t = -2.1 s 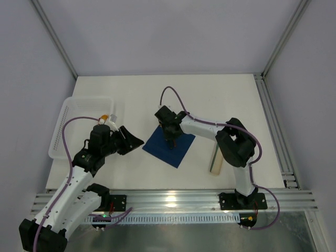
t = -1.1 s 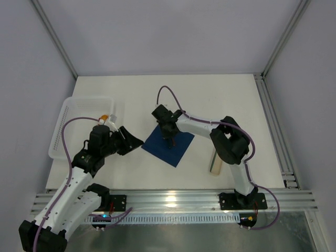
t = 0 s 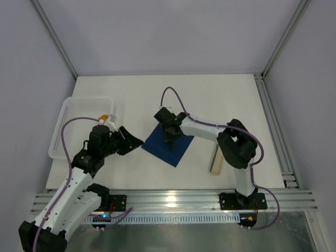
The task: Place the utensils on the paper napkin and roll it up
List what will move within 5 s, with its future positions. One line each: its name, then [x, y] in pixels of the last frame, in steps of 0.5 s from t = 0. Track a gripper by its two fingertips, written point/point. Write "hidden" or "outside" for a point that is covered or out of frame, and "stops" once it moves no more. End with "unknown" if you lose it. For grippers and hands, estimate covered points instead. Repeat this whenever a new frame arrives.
teal plastic knife: [215, 155] [215, 155] [215, 155] [215, 155] [215, 155] [215, 155] [215, 155] [214, 154] [216, 155] [215, 151] [184, 129]
robot's right gripper: [168, 140]/[170, 140] [168, 140]/[169, 139] [168, 140]/[169, 140] [166, 139]/[172, 137] [195, 130]/[200, 130] [214, 150]/[219, 151] [217, 155]/[220, 156] [214, 153]/[217, 154] [216, 153]/[218, 154] [220, 150]/[220, 150] [187, 128]/[187, 128]

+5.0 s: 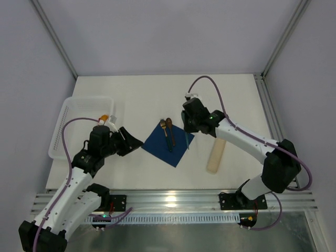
teal plastic knife: [185, 130] [166, 131] [163, 135] stops
robot's right gripper: [186, 128]/[187, 128] [165, 130]/[166, 130] [162, 135]/[162, 135] [162, 134]/[162, 134] [163, 135]/[163, 135] [164, 136]/[164, 136] [164, 136]/[164, 136] [164, 136]/[165, 135] [163, 136]/[166, 136] [163, 130]/[166, 129] [172, 126]/[175, 126]

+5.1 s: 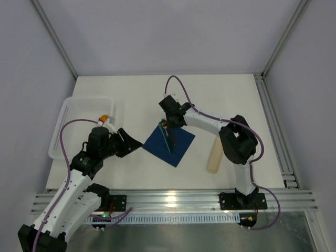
robot's left gripper: [137, 147]/[142, 144] [137, 147]/[142, 144] [137, 147]/[142, 144] [137, 147]/[142, 144] [137, 148]/[142, 144] [137, 148]/[142, 144] [137, 148]/[142, 144] [137, 148]/[142, 144] [138, 147]/[143, 143] [145, 142]/[149, 139] [151, 140]/[154, 138]
robot's right gripper: [172, 127]/[175, 126] [172, 131]/[174, 130] [172, 132]/[173, 132] [172, 133]/[172, 133] [173, 135]/[173, 135] [172, 136]/[172, 136] [171, 137]/[171, 137] [171, 137]/[172, 137] [169, 133]/[175, 133] [174, 150]/[182, 148] [173, 164]/[177, 161]

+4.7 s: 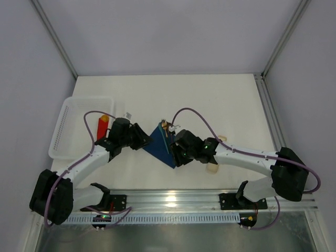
robot's right gripper: [174, 161]/[180, 158] [172, 167]/[177, 164] [171, 167]/[175, 164] [171, 168]/[175, 166] [172, 168]/[174, 166] [173, 165]/[174, 165] [173, 163]/[173, 163] [170, 156]/[170, 156] [173, 151]/[173, 151] [172, 150]/[172, 150] [170, 146]/[170, 146]

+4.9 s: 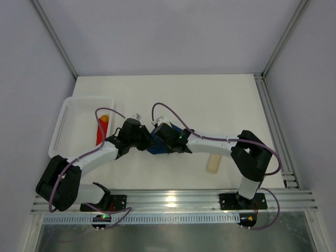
robot's left gripper: [155, 145]/[158, 143] [157, 146]/[160, 144] [158, 146]/[161, 145] [159, 147]/[161, 146] [161, 149]/[163, 147] [162, 150]/[164, 149] stops

